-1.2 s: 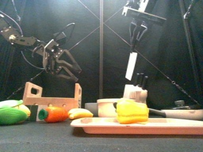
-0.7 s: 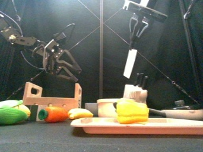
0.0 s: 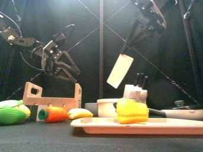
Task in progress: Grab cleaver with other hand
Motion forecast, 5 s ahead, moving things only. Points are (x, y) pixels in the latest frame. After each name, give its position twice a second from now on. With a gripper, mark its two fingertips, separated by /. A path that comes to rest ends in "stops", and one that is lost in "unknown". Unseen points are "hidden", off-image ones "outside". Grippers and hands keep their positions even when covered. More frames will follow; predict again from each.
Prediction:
white cleaver with black handle: (122, 67) (126, 76) (128, 67) (129, 55) (128, 50) (128, 50) (129, 53) (130, 60) (127, 70) (121, 75) (118, 75)
robot's left gripper: (72, 76)/(74, 68) (72, 74)/(72, 67) (80, 60)/(75, 49) (90, 63)/(87, 52) (99, 65)/(96, 55) (101, 64)/(99, 56) (101, 62)/(100, 57) (100, 64)/(99, 59) (96, 69)/(94, 65) (90, 67)/(87, 62) (90, 67)/(88, 62)
robot's right gripper: (127, 42)/(131, 46) (136, 49)/(138, 53) (146, 35)/(145, 41) (153, 23)/(149, 31) (151, 21)/(147, 28) (151, 22)/(147, 29) (149, 28)/(146, 35) (153, 35)/(150, 48) (152, 35)/(152, 52) (152, 37)/(155, 52) (161, 40)/(160, 51)

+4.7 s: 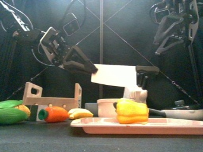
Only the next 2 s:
robot's left gripper: (90, 67)/(88, 62) (90, 67)/(88, 62) (91, 66)/(88, 61) (93, 63)/(90, 58) (93, 63)/(91, 58)
robot's right gripper: (156, 38)/(159, 52) (160, 41)/(155, 52) (157, 46)/(151, 58) (153, 62)/(149, 71) (152, 64)/(149, 69)

